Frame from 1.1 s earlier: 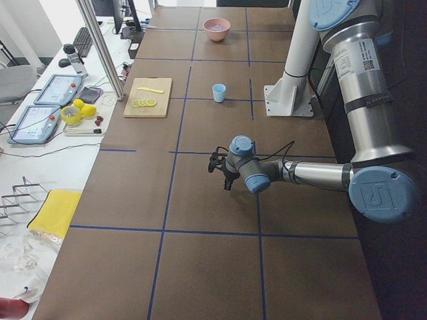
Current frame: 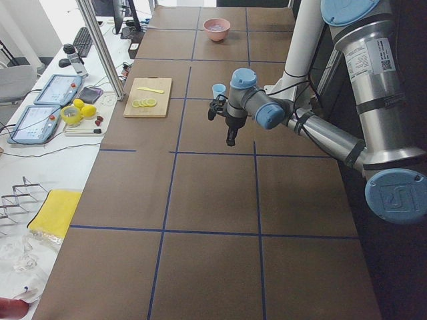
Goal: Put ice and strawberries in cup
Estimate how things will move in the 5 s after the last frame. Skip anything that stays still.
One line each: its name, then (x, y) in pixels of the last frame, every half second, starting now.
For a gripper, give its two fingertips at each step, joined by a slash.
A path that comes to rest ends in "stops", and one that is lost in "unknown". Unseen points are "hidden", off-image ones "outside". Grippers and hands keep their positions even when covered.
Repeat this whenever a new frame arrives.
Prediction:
robot's left gripper: (229, 145)/(231, 139) (223, 114)/(224, 109) (222, 87)/(222, 83) (217, 81)/(216, 78) (217, 87)/(216, 83) (217, 88)/(217, 84) (218, 89)/(216, 80) (218, 95)/(219, 85) (210, 112)/(215, 101) (194, 142)/(204, 129) (188, 186)/(199, 168)

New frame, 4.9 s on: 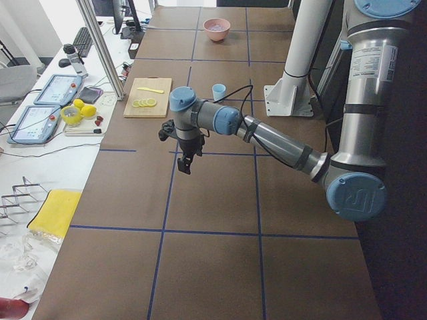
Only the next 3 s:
robot's left gripper: (188, 173)/(199, 157) (194, 221)/(202, 198) (198, 231)/(204, 206) (195, 233)/(202, 208) (199, 237)/(205, 213) stops

